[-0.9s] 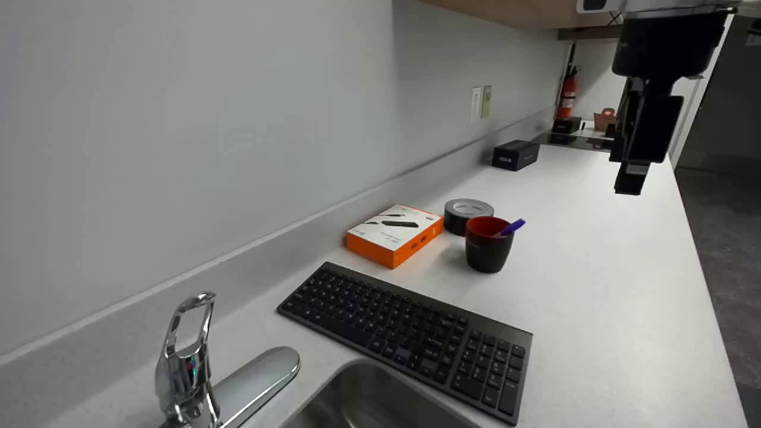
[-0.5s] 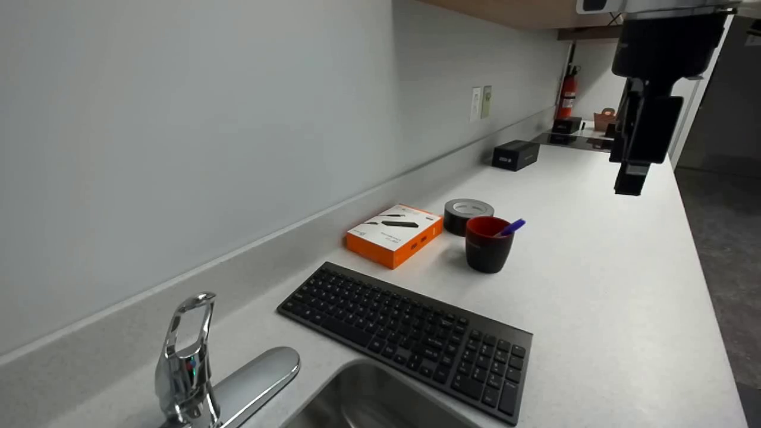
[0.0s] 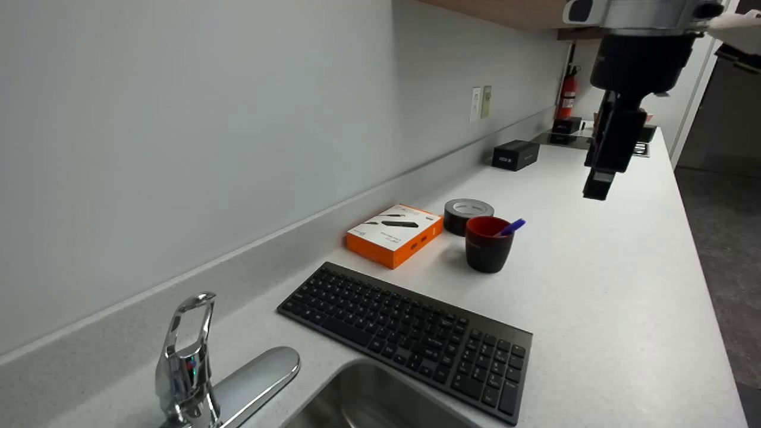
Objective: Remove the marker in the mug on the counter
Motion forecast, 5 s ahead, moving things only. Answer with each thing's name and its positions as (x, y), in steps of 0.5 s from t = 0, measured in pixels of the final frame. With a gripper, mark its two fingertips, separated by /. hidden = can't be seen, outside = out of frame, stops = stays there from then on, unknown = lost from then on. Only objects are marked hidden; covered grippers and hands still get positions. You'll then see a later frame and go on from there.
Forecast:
grey marker with blue cap: (499, 235) (499, 235) (499, 235) (499, 235) (499, 234) (499, 233) (498, 232) (505, 226) (511, 220) (517, 281) (514, 292)
black robot gripper: (594, 199)/(592, 190) (547, 214)/(550, 202) (542, 218)/(546, 206) (529, 231)/(531, 217) (525, 231)/(527, 220) (522, 231)/(524, 222) (520, 231)/(521, 225) (536, 225)/(534, 218) (552, 219)/(548, 212) (552, 281)/(548, 274) (554, 300)/(552, 292)

